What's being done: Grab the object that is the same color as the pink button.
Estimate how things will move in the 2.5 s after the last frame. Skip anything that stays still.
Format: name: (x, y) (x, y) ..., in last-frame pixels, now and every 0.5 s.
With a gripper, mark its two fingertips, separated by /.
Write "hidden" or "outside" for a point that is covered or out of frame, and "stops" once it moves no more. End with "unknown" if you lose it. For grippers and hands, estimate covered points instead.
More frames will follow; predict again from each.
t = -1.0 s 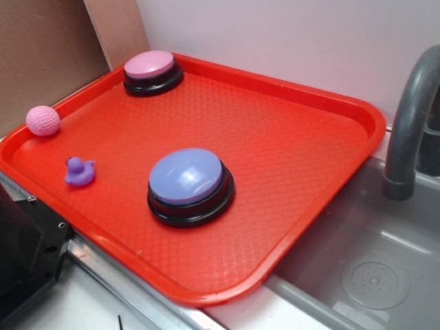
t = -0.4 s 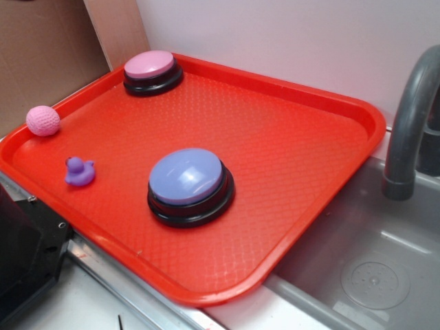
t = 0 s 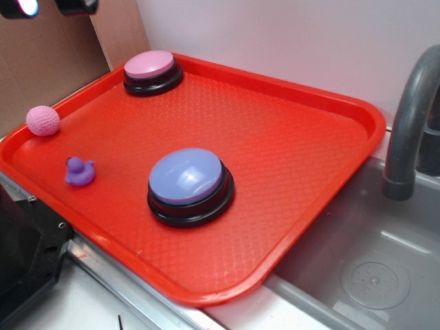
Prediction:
robot's right gripper: (43, 19)/(91, 16) (26, 74)/(79, 61) (10, 103)/(59, 86) (19, 121)/(65, 104) (33, 125)/(65, 114) (44, 106)/(66, 100)

